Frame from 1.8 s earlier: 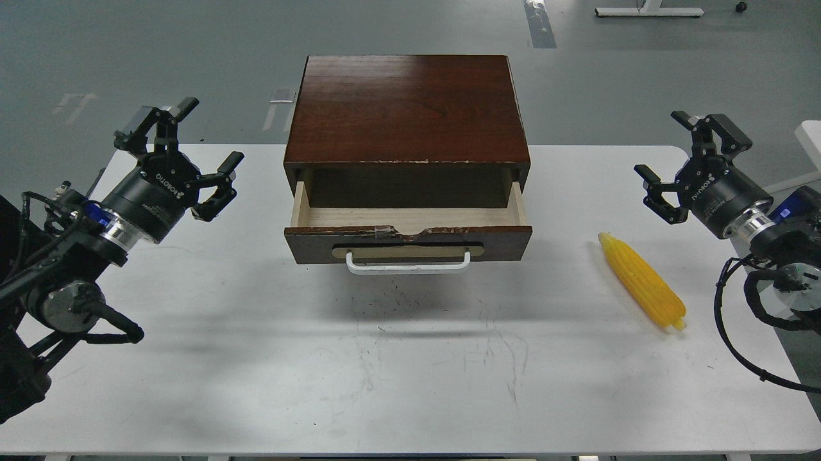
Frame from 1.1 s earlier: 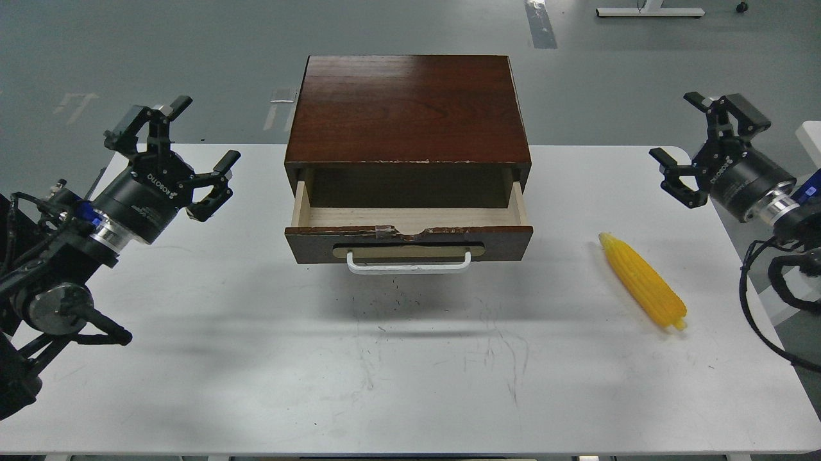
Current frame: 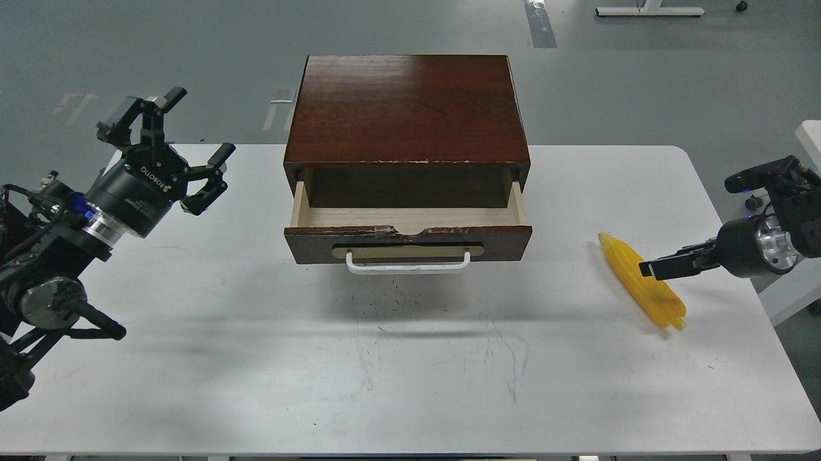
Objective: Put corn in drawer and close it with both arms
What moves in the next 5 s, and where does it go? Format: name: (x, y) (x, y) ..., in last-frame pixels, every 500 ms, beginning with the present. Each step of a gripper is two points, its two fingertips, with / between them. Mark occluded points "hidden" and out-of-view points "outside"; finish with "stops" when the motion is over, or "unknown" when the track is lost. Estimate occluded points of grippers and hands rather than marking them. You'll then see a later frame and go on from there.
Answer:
yellow corn cob: (643, 280) (645, 281) (646, 281) (611, 142) (476, 119) (418, 169) (413, 197) (426, 208) (434, 214) stops
robot's right gripper: (646, 270)/(687, 257) (642, 284)/(668, 275) (654, 294)/(661, 292) (633, 142)/(641, 137) (480, 122)/(484, 113) (437, 177)/(439, 167) (442, 209)/(445, 188) (442, 216)/(447, 179) (427, 134)/(452, 85) (570, 33)/(580, 72) (652, 102)/(624, 151)

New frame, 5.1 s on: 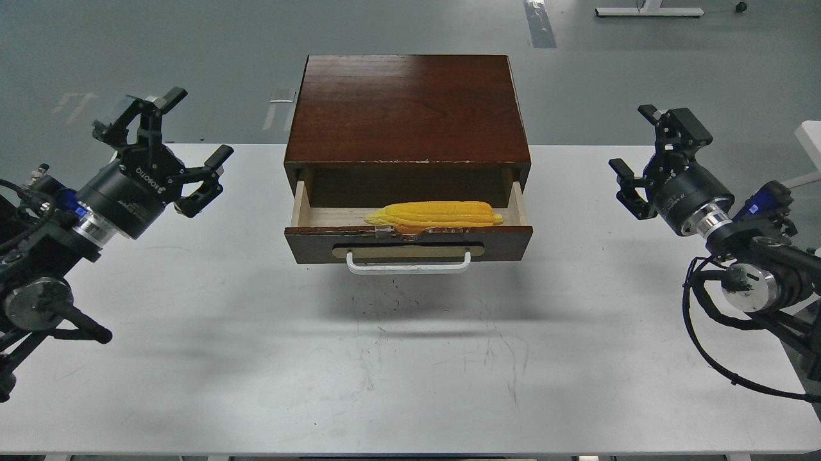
yellow corn cob: (435, 215) (435, 215) (435, 215) (435, 215) (435, 215) (435, 215) (435, 215) (434, 213) (431, 207) (431, 198) hidden
wooden drawer with white handle: (408, 224) (408, 224) (408, 224) (408, 224) (408, 224) (408, 224) (408, 224) (408, 221) (406, 215) (406, 204) (406, 194)
robot's left gripper: (179, 90)/(225, 142) (224, 78)/(237, 102) (359, 132)/(359, 132) (405, 256)/(405, 256) (395, 324)/(395, 324) (399, 313)/(399, 313) (397, 295)/(397, 295) (394, 278)/(394, 278) (396, 269)/(396, 269) (393, 252)/(393, 252) (392, 227)/(392, 227)
robot's right gripper: (647, 112)/(617, 160) (642, 121)/(614, 169) (642, 129)/(615, 176) (646, 132)/(619, 180) (647, 139)/(621, 186) (645, 141)/(619, 188) (645, 148)/(619, 194) (644, 152)/(619, 198) stops

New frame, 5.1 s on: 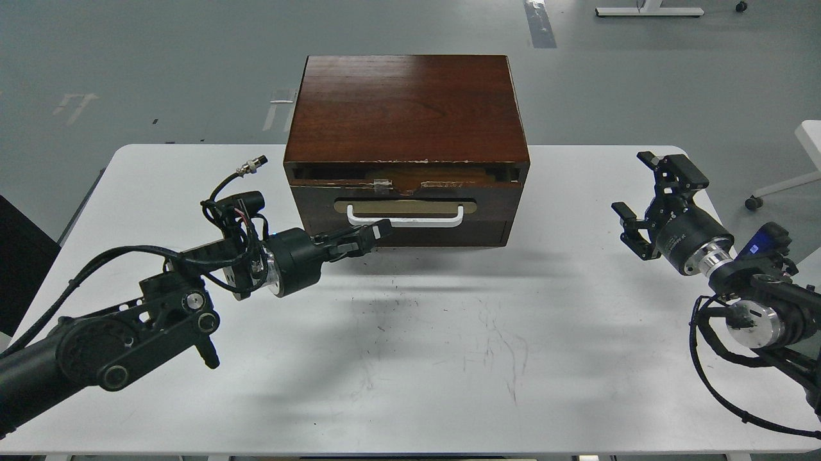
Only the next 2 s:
robot's left gripper: (389, 225)/(389, 225) (380, 219)/(380, 219) (382, 215)/(382, 215) (380, 211)/(380, 211) (393, 229)/(384, 233)

